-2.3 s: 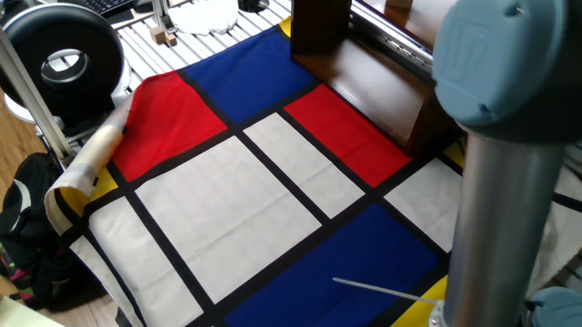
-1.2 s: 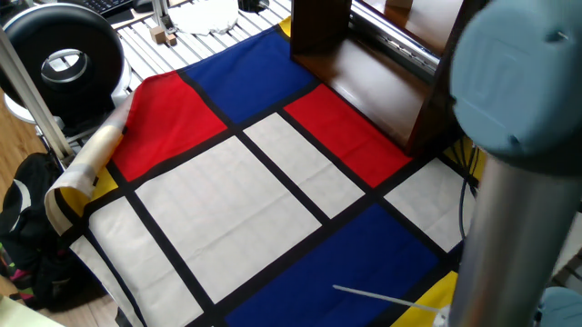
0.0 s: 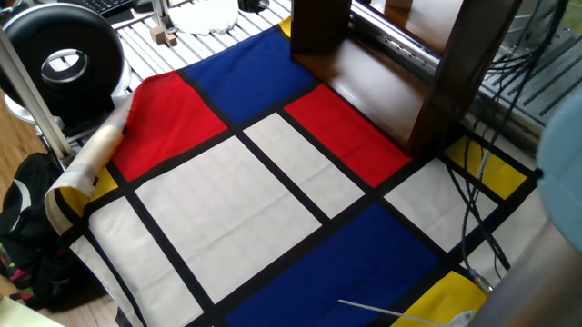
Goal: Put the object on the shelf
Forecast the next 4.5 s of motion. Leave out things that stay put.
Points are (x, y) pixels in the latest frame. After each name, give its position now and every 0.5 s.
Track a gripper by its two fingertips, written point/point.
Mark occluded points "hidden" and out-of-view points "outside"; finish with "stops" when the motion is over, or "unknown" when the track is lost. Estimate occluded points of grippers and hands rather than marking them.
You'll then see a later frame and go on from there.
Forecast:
black robot gripper: outside (332, 7)/(356, 24) (332, 7)/(356, 24) (332, 7)/(356, 24) (332, 7)/(356, 24) (319, 16)/(344, 34) (287, 39)/(313, 61) (280, 44)/(306, 66) stops

